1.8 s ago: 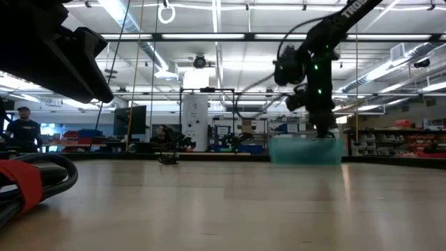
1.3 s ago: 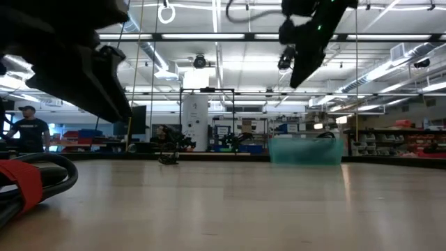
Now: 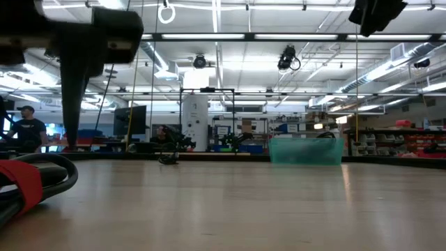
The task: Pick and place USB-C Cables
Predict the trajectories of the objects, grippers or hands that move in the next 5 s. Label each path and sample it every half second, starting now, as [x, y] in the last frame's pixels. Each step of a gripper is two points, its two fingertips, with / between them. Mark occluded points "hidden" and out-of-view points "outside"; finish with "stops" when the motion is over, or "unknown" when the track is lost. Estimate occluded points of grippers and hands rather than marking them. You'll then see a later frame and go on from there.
black cable with red strap: [29, 185] [97, 163] [166, 141] [229, 113] [275, 67] [291, 69] [295, 87] [299, 110] [301, 148] stops
robot's left gripper: [72, 147]/outside [92, 179]/[67, 186] [180, 157]/[177, 159] [208, 101]/[206, 103] [255, 84]/[256, 85] [278, 84]/[278, 84] [289, 99]/[290, 99] [281, 110]/[285, 111] [256, 111]/[258, 114] [194, 119]/[191, 117] [174, 128]/[167, 127]
robot's right gripper: [376, 20]/[365, 36] [384, 14]/[371, 31] [403, 4]/[387, 25] [410, 13]/[391, 31] outside/[421, 16] [381, 3]/[364, 20] [352, 22]/[340, 34] [358, 19]/[345, 32] [361, 21]/[347, 33] [337, 24]/[327, 32] [345, 69]/[337, 71]

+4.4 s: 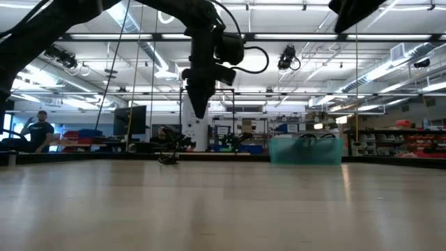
small black bundled cable: [168, 159] [168, 159] [168, 159] [168, 160] [168, 160] [168, 160] [191, 147] [232, 126] [272, 106] [286, 109] [284, 127]
robot's left gripper: [200, 119]/[198, 118] [181, 121]/[175, 119] [161, 148]/[154, 149] [177, 152]/[168, 153] [173, 156]/[163, 155] [171, 164]/[166, 165] [179, 157]/[178, 157] [259, 98]/[259, 98] [287, 88]/[288, 88] [285, 98]/[287, 98] [284, 99]/[288, 99]
robot's right gripper: [350, 24]/[338, 34] [342, 57]/[334, 60] [335, 71]/[328, 73] [329, 72]/[322, 73] [332, 71]/[325, 74] [330, 73]/[323, 75] [329, 72]/[322, 74] [336, 64]/[329, 68] [347, 56]/[336, 63] [339, 49]/[328, 56] [338, 48]/[328, 55]

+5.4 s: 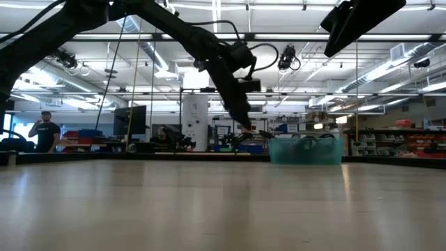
robot's left gripper: [249, 125]/[251, 129] [249, 126]/[251, 130] [255, 122]/[257, 126] [246, 130]/[248, 133] [260, 124]/[263, 126] [273, 116]/[276, 116] [251, 121]/[254, 122] [257, 89]/[260, 87] [235, 24]/[236, 19] [176, 55]/[172, 49] [125, 91]/[117, 88]
robot's right gripper: [339, 49]/[328, 56] [336, 47]/[326, 54] [336, 46]/[326, 54] [337, 46]/[326, 54] [327, 36]/[318, 45] [333, 36]/[323, 46] [334, 36]/[324, 47] [310, 53]/[306, 56] [296, 100]/[296, 99] [309, 137]/[307, 134] [317, 137]/[315, 134]

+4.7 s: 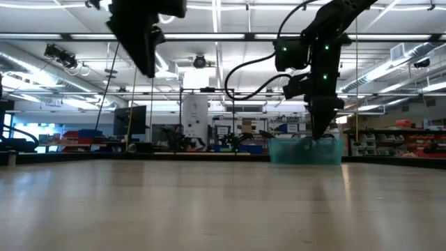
translucent teal plastic bin: [306, 151] [306, 151] [307, 151] [287, 138] [267, 124] [258, 120] [252, 140] [249, 148] stops
black cable with red strap: [302, 149] [302, 149] [302, 149] [280, 137] [257, 125] [246, 121] [238, 139] [232, 147] [230, 148] stops
small black bundled cable: [282, 142] [282, 142] [286, 142] [265, 130] [244, 119] [233, 115] [225, 132] [218, 139] stops
black coiled cable: [318, 148] [318, 148] [318, 148] [300, 135] [282, 122] [275, 118] [271, 136] [270, 144] stops
robot's left gripper: [152, 78]/[146, 75] [107, 99]/[99, 97] [117, 95]/[113, 97] [118, 101]/[115, 104] [118, 100]/[115, 103] [119, 100]/[116, 102] [120, 99]/[117, 102] stops
robot's right gripper: [317, 138]/[316, 135] [313, 137]/[312, 134] [324, 156]/[323, 154] [301, 153]/[301, 153] [279, 133]/[279, 133] [284, 132]/[284, 132] [280, 159]/[280, 159] [277, 161]/[277, 161] [267, 153]/[266, 153] [257, 91]/[256, 94] [298, 116]/[294, 120]

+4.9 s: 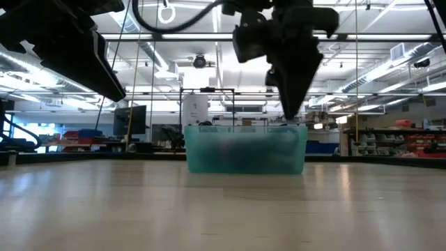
robot's left gripper: [123, 98]/[119, 99] [123, 98]/[120, 99] [118, 96]/[114, 97] [127, 91]/[123, 91] [184, 94]/[182, 90] [182, 46]/[182, 46] [140, 46]/[140, 46] [127, 59]/[127, 59] [124, 68]/[124, 68] [116, 58]/[116, 58] [102, 51]/[101, 51]
robot's right gripper: [294, 112]/[290, 116] [298, 134]/[294, 136] [288, 139]/[286, 140] [297, 136]/[295, 138] [288, 77]/[286, 82] [300, 57]/[300, 57] [323, 60]/[323, 61] [333, 61]/[333, 61] [343, 73]/[343, 73] [349, 72]/[349, 72] [350, 62]/[350, 62]

